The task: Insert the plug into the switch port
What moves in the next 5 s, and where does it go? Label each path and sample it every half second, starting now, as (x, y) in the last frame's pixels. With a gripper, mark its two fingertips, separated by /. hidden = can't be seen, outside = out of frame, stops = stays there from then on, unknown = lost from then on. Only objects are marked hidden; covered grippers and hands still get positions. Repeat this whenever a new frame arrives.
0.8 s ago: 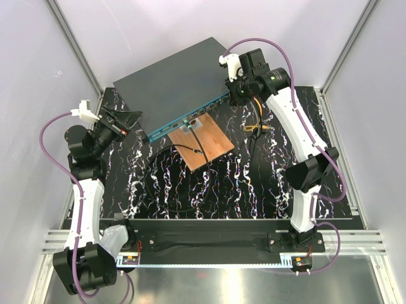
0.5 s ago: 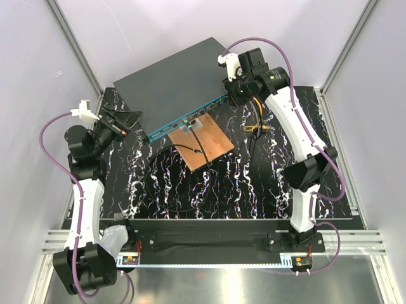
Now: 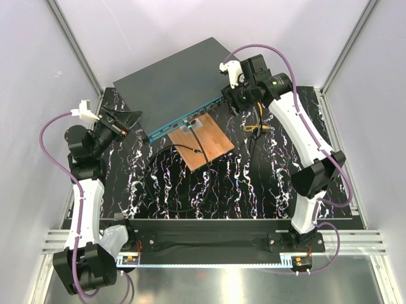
robot's left gripper: (135, 121)/(141, 112) (135, 121)/(141, 112) (135, 121)/(141, 112) (134, 120)/(141, 111) (134, 120)/(141, 111) (135, 121)/(141, 111) (136, 122)/(142, 112) (135, 122)/(142, 112) (128, 122)/(139, 115) (111, 140)/(131, 140) (108, 167)/(129, 170)
robot's right gripper: (231, 112)/(240, 105) (239, 109)/(242, 107) (236, 102)/(238, 101) (233, 100)/(235, 98) (232, 100)/(233, 99) (232, 99)/(232, 99) (231, 98)/(231, 98) (231, 98)/(231, 98) (238, 101)/(241, 99) (258, 139)/(279, 131) (258, 155)/(278, 150)

